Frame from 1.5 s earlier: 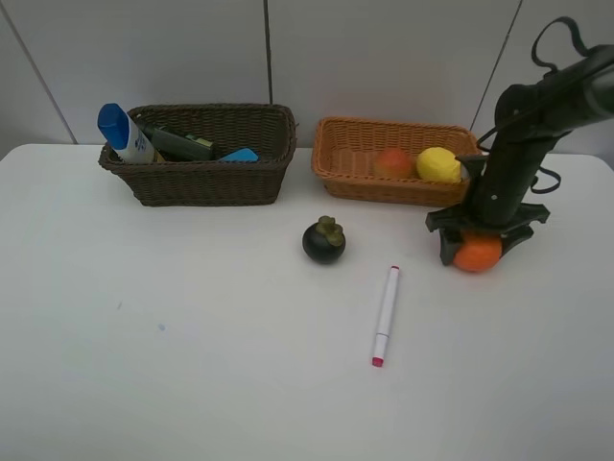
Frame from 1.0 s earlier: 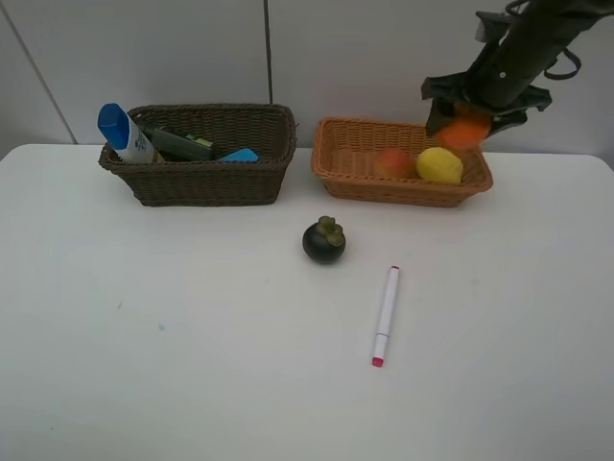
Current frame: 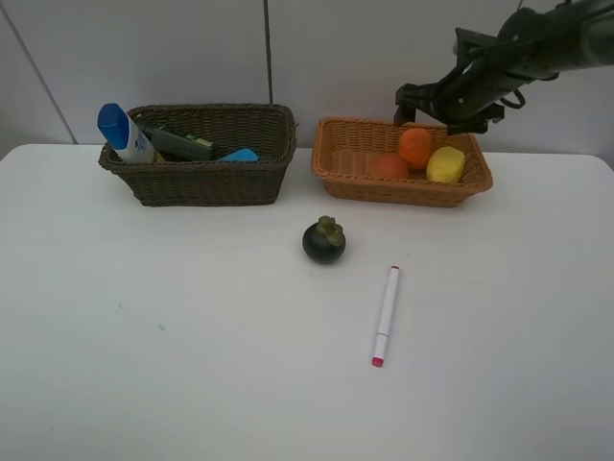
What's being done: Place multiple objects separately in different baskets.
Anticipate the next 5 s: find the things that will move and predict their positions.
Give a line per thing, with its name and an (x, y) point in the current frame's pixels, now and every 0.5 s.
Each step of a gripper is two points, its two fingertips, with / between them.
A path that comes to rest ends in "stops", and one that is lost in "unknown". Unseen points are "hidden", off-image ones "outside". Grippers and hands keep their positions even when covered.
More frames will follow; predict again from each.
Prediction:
dark mangosteen: (324, 241) (324, 241) (324, 241) (324, 241) (324, 241) (324, 240) (332, 220) (365, 161) (360, 146) (351, 145) (347, 148)
black gripper: (397, 125)/(451, 134) (360, 163)/(417, 163) (323, 202)/(382, 193) (293, 237)/(354, 221) (297, 257)/(350, 237) (303, 261)/(347, 243) (310, 240)/(353, 223) (344, 173)/(384, 167) (356, 143)/(406, 145) (364, 156)/(423, 159) (379, 208)/(444, 208)

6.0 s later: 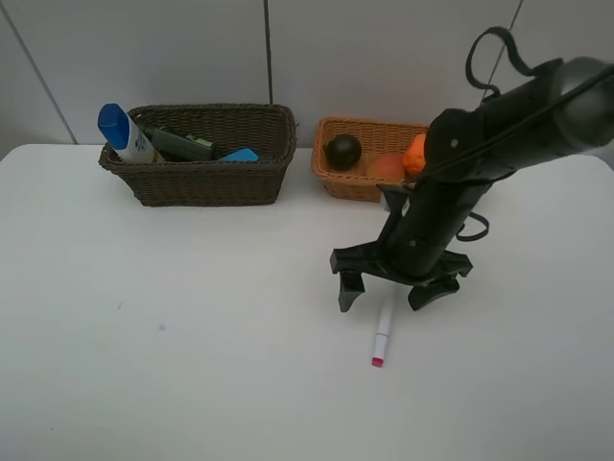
white marker with pink ends: (386, 316) (386, 316) (384, 316) (390, 194) (325, 109) (269, 56) (252, 124) (267, 136) stops
black gripper: (344, 310)/(414, 309) (357, 315)/(405, 311) (373, 316)/(391, 312) (378, 195)/(395, 194) (314, 113)/(330, 112) (258, 59)/(274, 60) (240, 105)/(258, 107) (274, 80)/(294, 83) (417, 113)/(471, 113) (531, 140)/(612, 137) outside

